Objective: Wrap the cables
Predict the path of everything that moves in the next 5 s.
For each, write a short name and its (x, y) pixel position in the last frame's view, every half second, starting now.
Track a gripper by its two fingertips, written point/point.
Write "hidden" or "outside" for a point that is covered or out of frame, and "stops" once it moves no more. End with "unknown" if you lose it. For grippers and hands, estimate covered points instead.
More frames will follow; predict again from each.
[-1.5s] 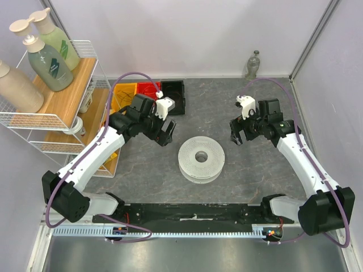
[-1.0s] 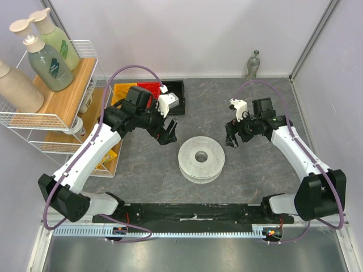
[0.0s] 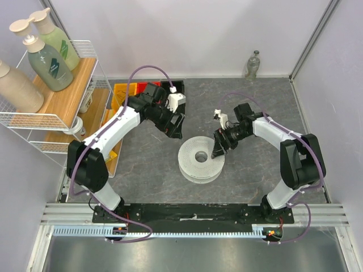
thin brown cable: (174, 99) (174, 99) (174, 99) (174, 99) (174, 99) (174, 97) (177, 93) (184, 89) (192, 97) (195, 102) (195, 100)
robot's left gripper: (170, 128)/(181, 137) (159, 103)/(172, 109) (169, 89)/(176, 92) (174, 96)/(179, 99) (177, 98)/(181, 101) (179, 101)/(179, 101) (179, 75)/(179, 75) (184, 71)/(184, 71) (192, 81)/(192, 81) (194, 86)/(194, 86) (187, 93)/(187, 93)
robot's right gripper: (212, 157)/(219, 151) (209, 163)/(216, 156) (214, 157)/(223, 149) (220, 153)/(230, 146) (220, 152)/(230, 146) (219, 152)/(229, 146) (224, 137)/(234, 128) (227, 119)/(238, 108) (217, 107)/(227, 96) (208, 96)/(213, 92) (223, 73)/(223, 73)

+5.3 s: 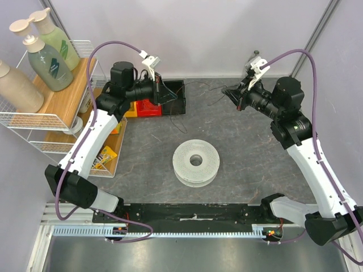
thin brown cable: (191, 100) (191, 118) (205, 122) (217, 129) (211, 122) (203, 118) (203, 122) (203, 120) (204, 125) (204, 128) (206, 115)
robot's left gripper: (177, 96)/(177, 96) (178, 120)/(178, 120) (172, 133)/(177, 138) (165, 126)/(170, 127) (171, 120)/(178, 122) (173, 107)/(177, 116) (178, 130)/(179, 139) (185, 135)/(187, 144) (189, 128)/(192, 134) (196, 140)/(197, 146) (194, 136)/(194, 136)
robot's right gripper: (223, 88)/(223, 88) (234, 101)/(234, 101) (227, 111)/(227, 111) (226, 111)/(226, 111) (222, 86)/(222, 86) (219, 80)/(219, 80) (219, 78)/(219, 78) (220, 80)/(220, 80) (219, 81)/(219, 81) (219, 81)/(219, 81) (223, 84)/(223, 84)

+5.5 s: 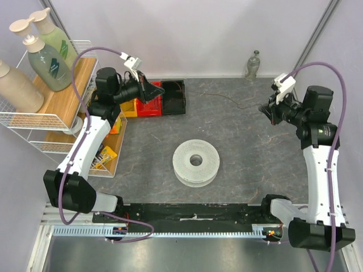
thin brown cable: (212, 95) (213, 101) (217, 101) (220, 102) (221, 104) (218, 108) (210, 113) (203, 118) (199, 120) stops
robot's left gripper: (164, 90)/(164, 90) (147, 53)/(147, 53) (145, 49)/(145, 49) (147, 55)/(147, 55) (148, 58)/(148, 58) (151, 53)/(151, 53) (178, 79)/(178, 79) (202, 90)/(202, 90) (205, 97)/(205, 97) stops
robot's right gripper: (259, 107)/(259, 107) (286, 137)/(286, 137) (296, 145)/(296, 145) (298, 146)/(298, 146) (298, 147)/(298, 147) (305, 139)/(305, 139) (296, 140)/(305, 134) (257, 100)/(264, 91) (223, 91)/(226, 83) (214, 93)/(215, 92) (213, 88)/(213, 88)

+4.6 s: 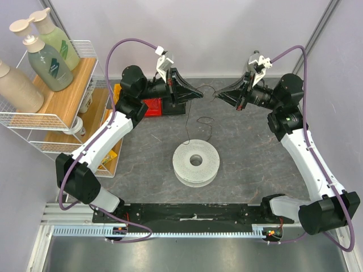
thin brown cable: (198, 120) (196, 121) (195, 122) (191, 124) (191, 125) (191, 125) (191, 125) (191, 126) (192, 125) stops
robot's left gripper: (203, 95)/(203, 95) (204, 102)/(204, 102) (206, 111)/(206, 111) (196, 104)/(197, 108) (191, 90)/(192, 97) (194, 96)/(195, 99) (197, 99)/(197, 99) (200, 98)/(200, 98) (199, 96)/(199, 96) (197, 93)/(197, 93) (196, 93)/(196, 93)
robot's right gripper: (214, 93)/(214, 93) (212, 84)/(212, 84) (209, 85)/(209, 85) (209, 91)/(209, 91) (209, 94)/(209, 94) (206, 96)/(206, 96) (205, 97)/(205, 97) (198, 102)/(198, 102) (200, 98)/(200, 98) (202, 96)/(204, 93) (197, 96)/(197, 96)

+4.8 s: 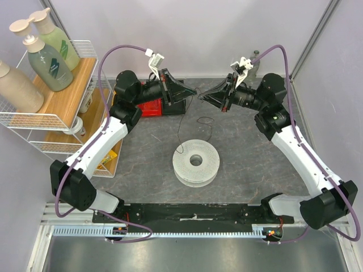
thin brown cable: (192, 123) (193, 122) (194, 122) (193, 122) (193, 124) (193, 129) (192, 131) (192, 131) (190, 127) (190, 126) (192, 124)
robot's left gripper: (197, 92)/(197, 92) (196, 90)/(196, 90) (196, 91)/(196, 91) (197, 92)/(197, 92) (195, 94)/(195, 94) (185, 91)/(185, 102) (193, 103)/(193, 111) (193, 109)/(193, 109) (188, 101)/(188, 101) stops
robot's right gripper: (199, 95)/(199, 95) (197, 95)/(197, 94) (195, 101)/(196, 94) (191, 104)/(192, 97) (190, 103)/(190, 103) (192, 114)/(192, 114) (187, 122)/(187, 122) (187, 123)/(188, 119) (197, 106)/(209, 85) (183, 109)/(195, 86) (186, 109)/(195, 91)

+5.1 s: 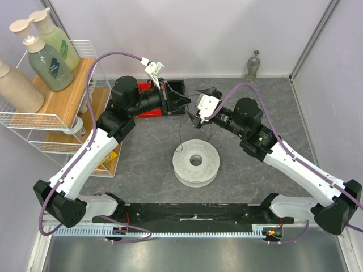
thin brown cable: (193, 124) (195, 124) (195, 125) (195, 127) stops
robot's left gripper: (191, 100)/(191, 100) (191, 99)/(191, 99) (192, 99)/(192, 99) (191, 100)/(191, 100) (180, 96)/(185, 100) (191, 107)/(193, 113) (194, 109)/(198, 113) (196, 108)/(199, 111) (198, 109)/(199, 109) (198, 108)/(198, 108) (196, 102)/(196, 102)
robot's right gripper: (185, 109)/(195, 90) (186, 109)/(195, 91) (190, 101)/(195, 93) (193, 99)/(193, 99) (199, 101)/(199, 101) (197, 110)/(197, 110) (196, 112)/(196, 112) (195, 112)/(195, 112) (195, 112)/(195, 112) (194, 115)/(198, 107) (200, 115)/(205, 103)

